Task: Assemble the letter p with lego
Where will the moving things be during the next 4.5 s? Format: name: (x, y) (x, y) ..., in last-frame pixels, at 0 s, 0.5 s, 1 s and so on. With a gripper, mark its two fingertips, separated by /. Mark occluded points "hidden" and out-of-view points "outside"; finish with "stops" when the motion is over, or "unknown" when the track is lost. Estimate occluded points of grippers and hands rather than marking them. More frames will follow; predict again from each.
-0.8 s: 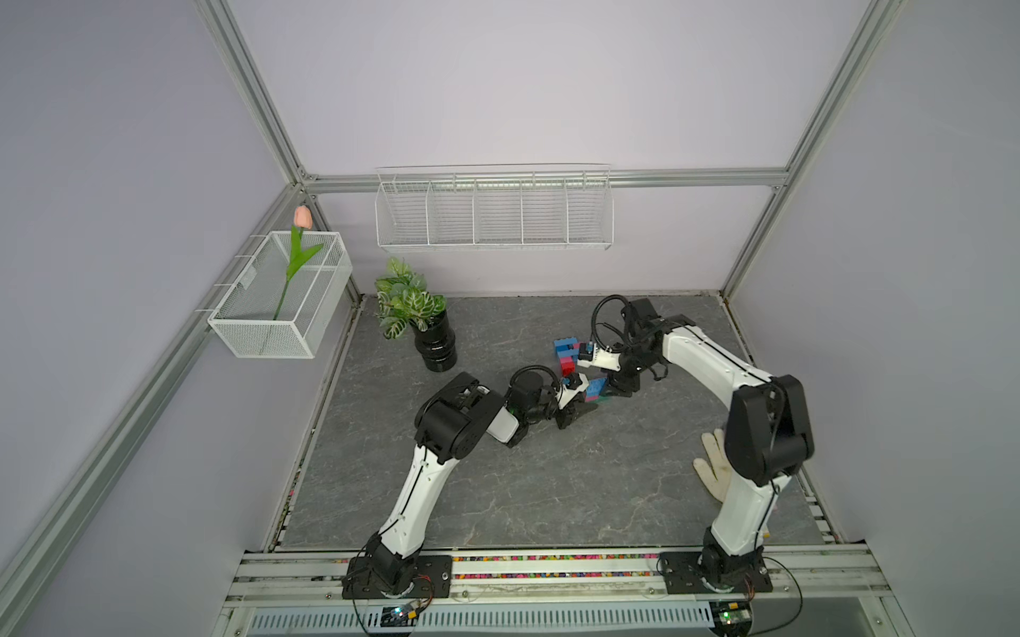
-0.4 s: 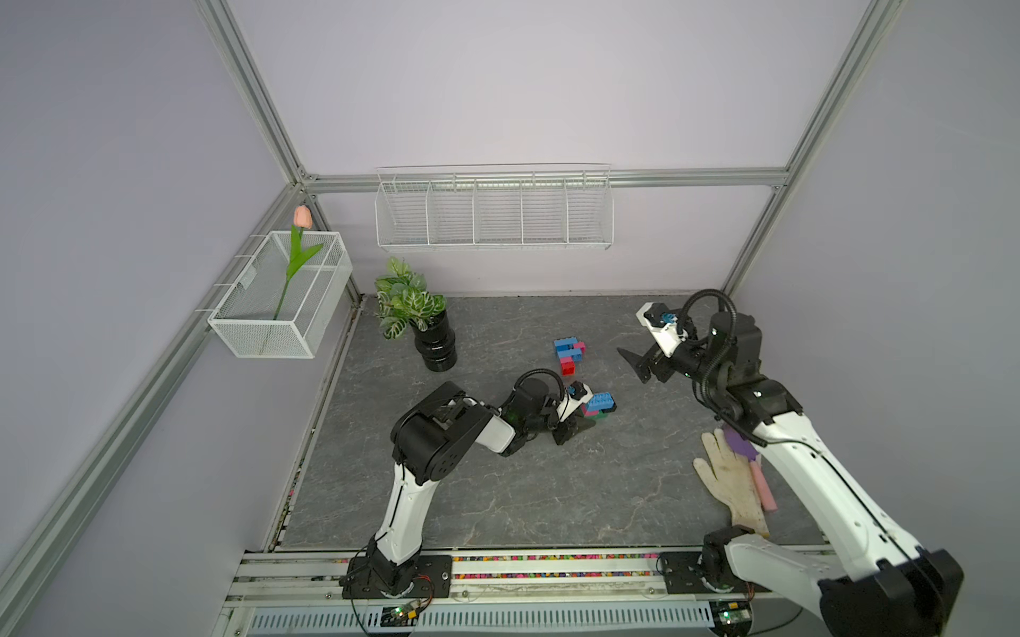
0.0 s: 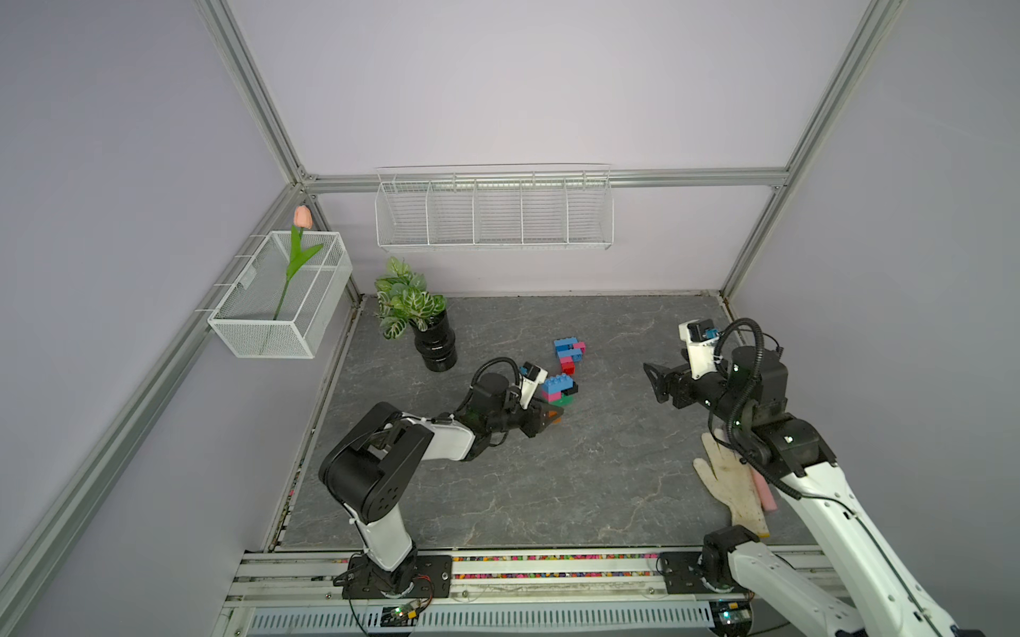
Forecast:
blue, green and orange lego assembly: (558, 395) (545, 377) (540, 366) stops
robot's left gripper: (556, 407)/(563, 413) (538, 375)/(546, 374) (542, 380)/(549, 377) (541, 376)/(548, 372) (530, 368)/(555, 359) (509, 363)/(539, 358) (383, 381)/(425, 368) stops
robot's right gripper: (649, 365)/(686, 353) (626, 387)/(658, 384) (622, 401)/(653, 400) (621, 406)/(651, 405) (623, 408)/(653, 406) (632, 402)/(664, 401) (665, 409)/(703, 409) (673, 371)/(708, 373) stops

